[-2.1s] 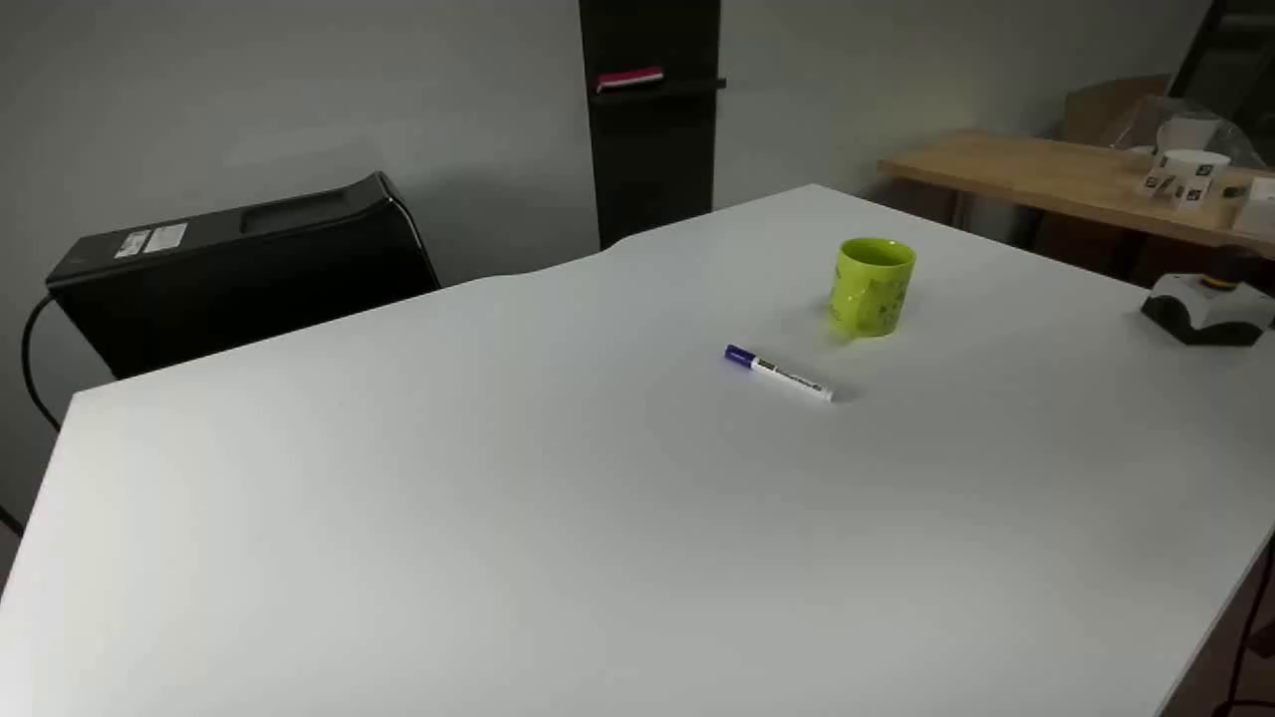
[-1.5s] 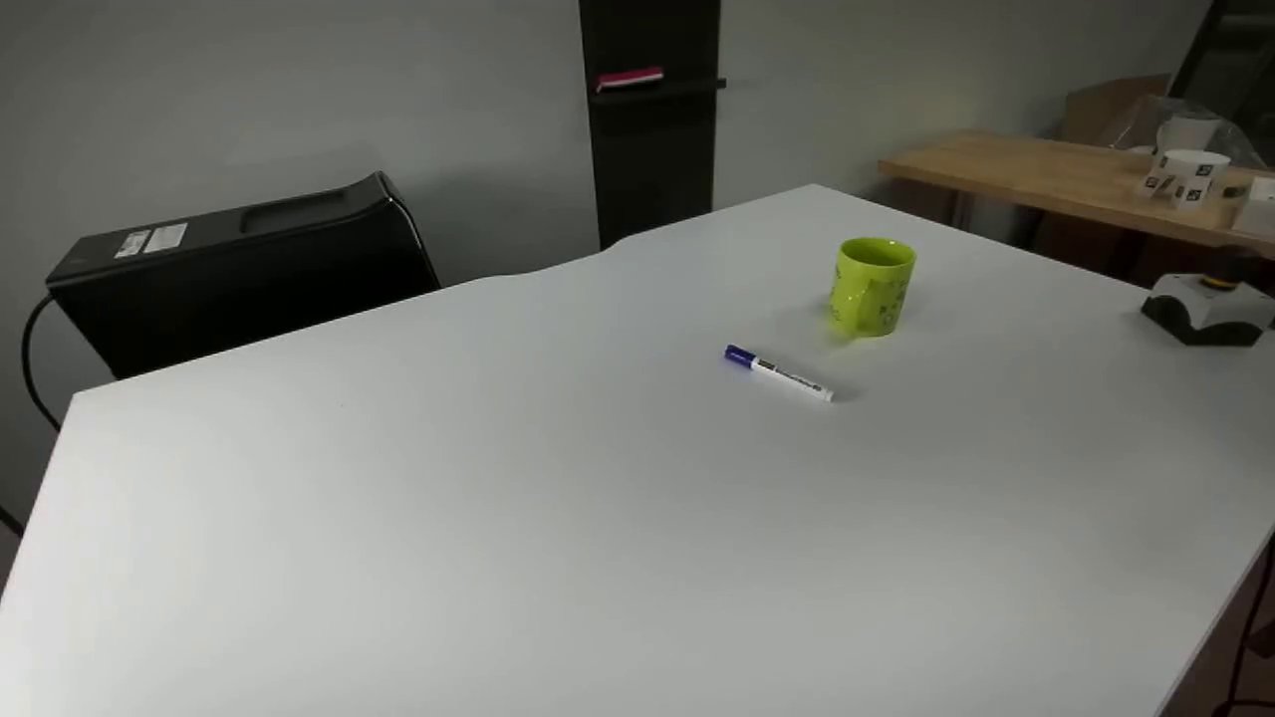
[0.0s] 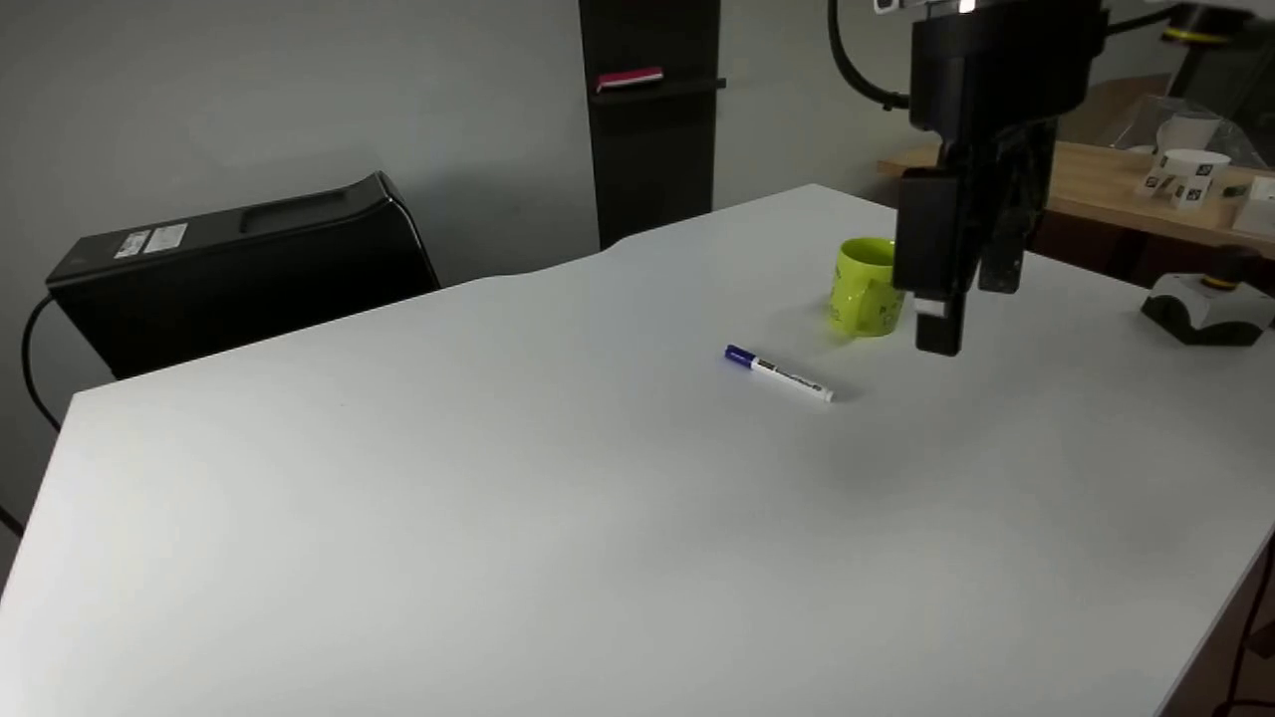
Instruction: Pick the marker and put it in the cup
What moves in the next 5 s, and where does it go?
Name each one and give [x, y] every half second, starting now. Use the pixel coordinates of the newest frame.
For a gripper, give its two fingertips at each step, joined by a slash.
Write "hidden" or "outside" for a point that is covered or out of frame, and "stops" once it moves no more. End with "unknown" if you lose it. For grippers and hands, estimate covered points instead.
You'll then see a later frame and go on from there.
black robot gripper: [938, 349]/[998, 289] [898, 349]/[966, 308] [869, 332]/[937, 298] [857, 333]/[923, 299] [857, 341]/[920, 305] [818, 374]/[873, 331] [780, 408]/[825, 357] [773, 406]/[816, 356] [770, 398]/[814, 352] [776, 389]/[809, 354] [785, 379]/[803, 359]

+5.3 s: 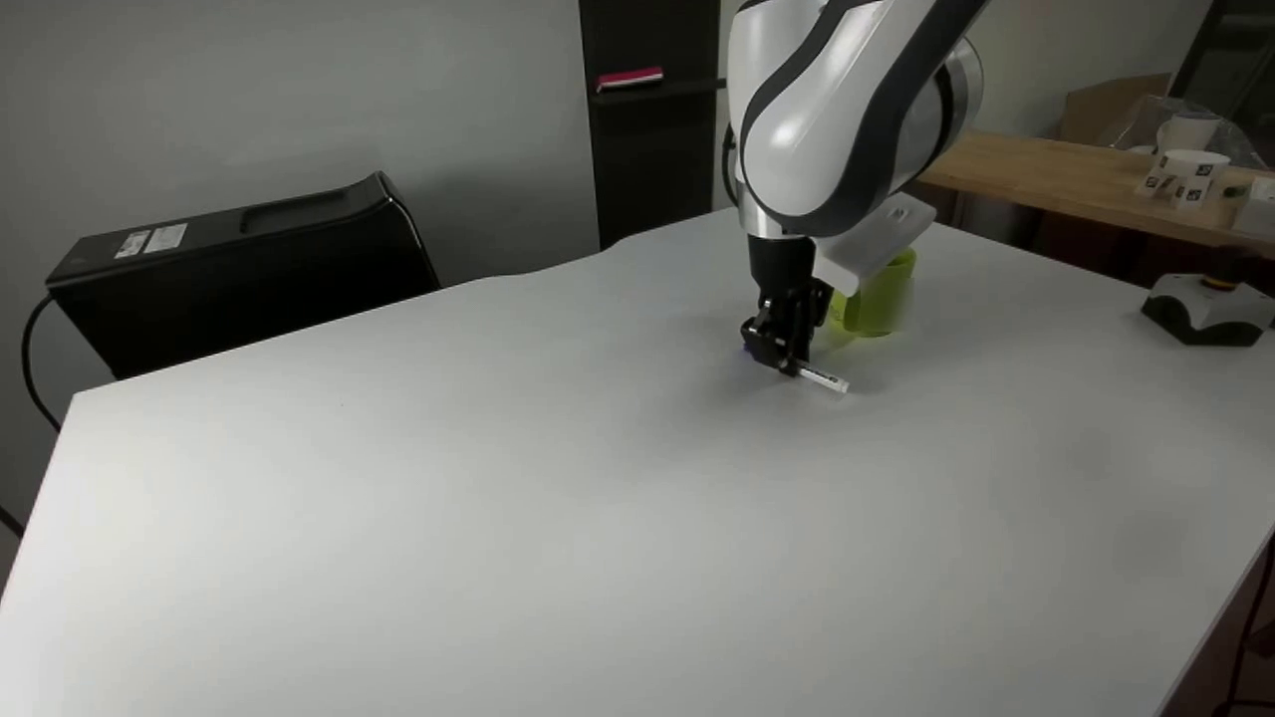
white marker with blue cap: [795, 368] [790, 347] [779, 316] [780, 268] [792, 234] [814, 223] [837, 214] [852, 202] [865, 199] stops
black robot gripper: [791, 372]/[799, 363] [784, 351]/[792, 341] [773, 320]/[781, 310] [773, 272]/[784, 262] [784, 237]/[794, 227] [806, 225]/[816, 215] [829, 216]/[839, 206] [842, 204]/[852, 195] [857, 201]/[867, 193] stops

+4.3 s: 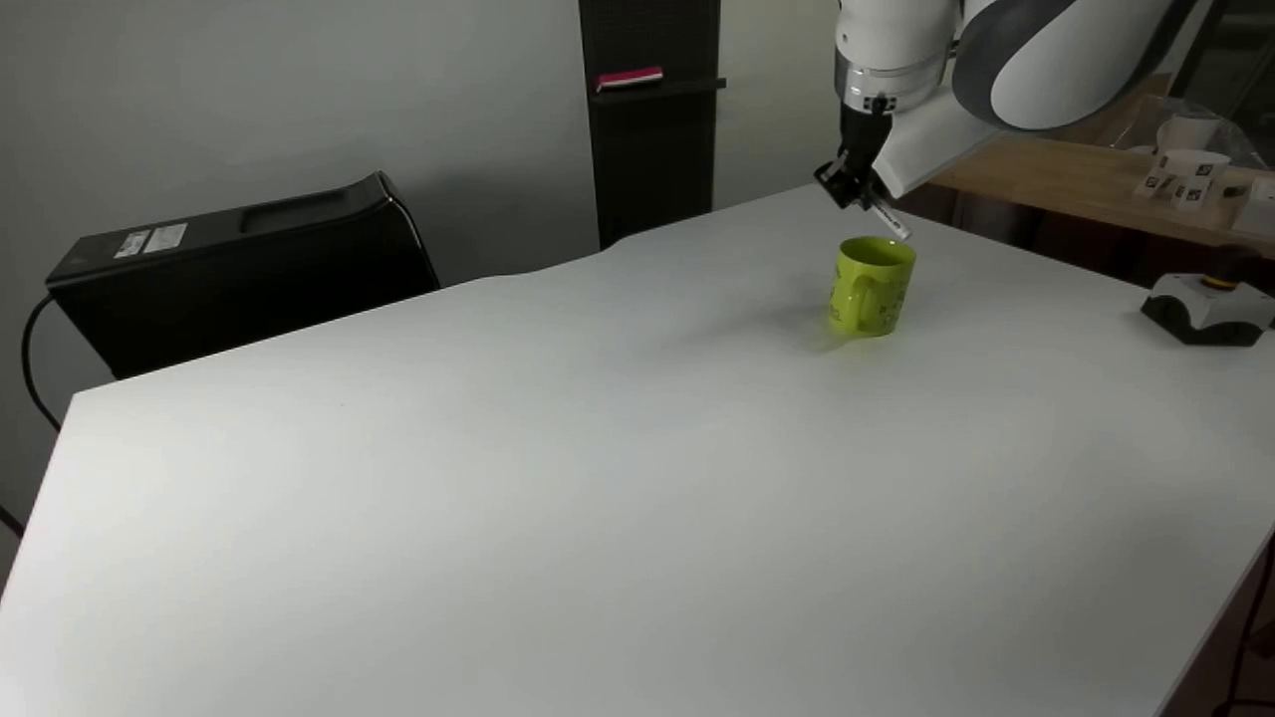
white marker with blue cap: [875, 203] [876, 201] [866, 206] [863, 220] [863, 232] [865, 242] [866, 252] [867, 257] stops
black robot gripper: [865, 205]/[875, 195] [866, 201]/[876, 193] [856, 205]/[866, 197] [853, 217]/[865, 209] [854, 229]/[866, 221] [856, 239]/[868, 231] [858, 250]/[870, 242] [843, 250]/[886, 237] [826, 236]/[894, 218] [803, 224]/[873, 205] [756, 244]/[829, 220]

